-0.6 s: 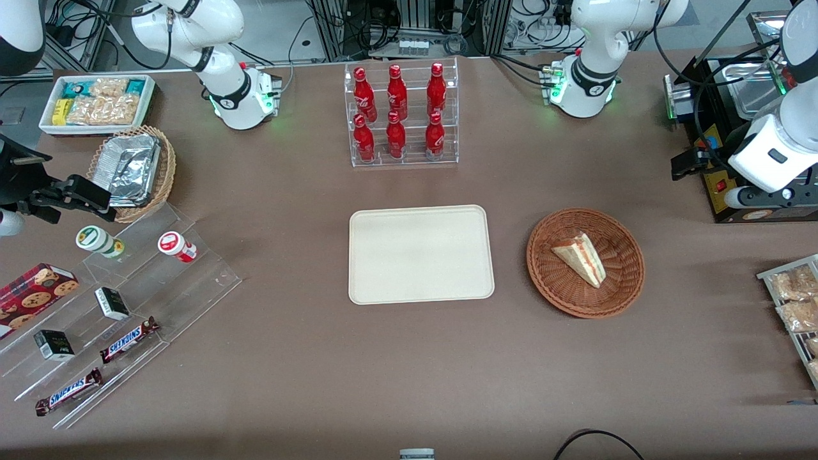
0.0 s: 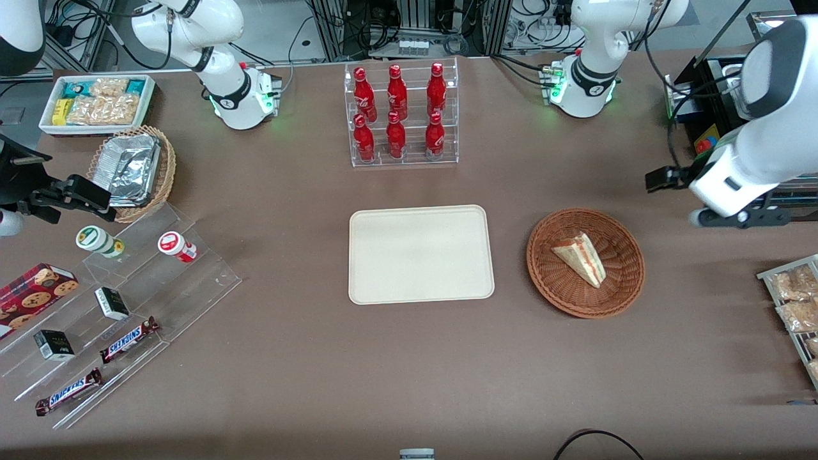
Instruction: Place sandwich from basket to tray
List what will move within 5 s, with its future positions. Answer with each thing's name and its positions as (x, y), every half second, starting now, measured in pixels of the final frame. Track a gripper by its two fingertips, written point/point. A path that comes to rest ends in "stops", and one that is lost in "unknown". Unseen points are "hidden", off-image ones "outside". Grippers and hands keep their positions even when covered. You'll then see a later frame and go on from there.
wrapped triangular sandwich: (580, 259) (580, 259) (580, 259) (580, 259) (580, 259) (580, 259) (581, 259) (575, 257) (531, 258) (487, 260) (446, 260)
gripper: (652, 187)/(701, 186) (617, 217)/(659, 217) (596, 233)/(634, 227) (572, 244)/(601, 225) (572, 253)/(593, 227) (571, 260)/(589, 233) (570, 255)/(584, 235) (579, 246)/(584, 240) (549, 239)/(553, 235) (495, 227)/(500, 225) (440, 233)/(445, 232)

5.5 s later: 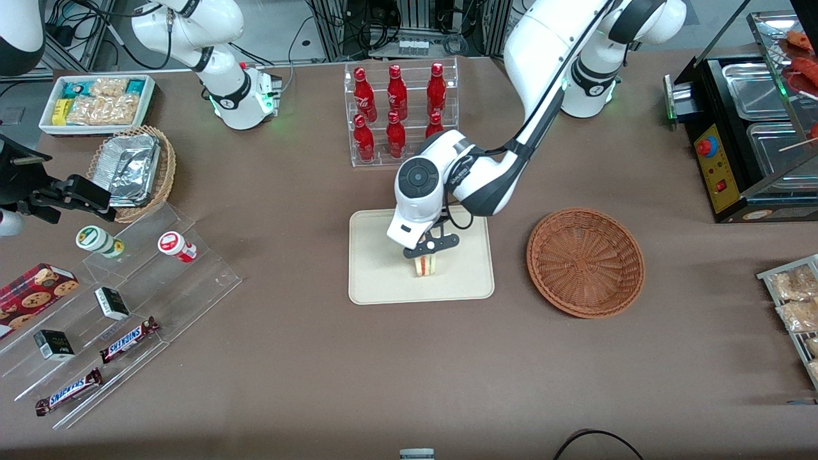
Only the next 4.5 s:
gripper: (419, 231)/(424, 230) (416, 225)/(420, 224) (415, 233)/(420, 231) (411, 237)/(425, 231) (399, 231)/(433, 217) (426, 224)/(463, 209) (482, 231)/(523, 220) (553, 214)/(598, 211) (628, 178)/(677, 181) (659, 160)/(709, 162)

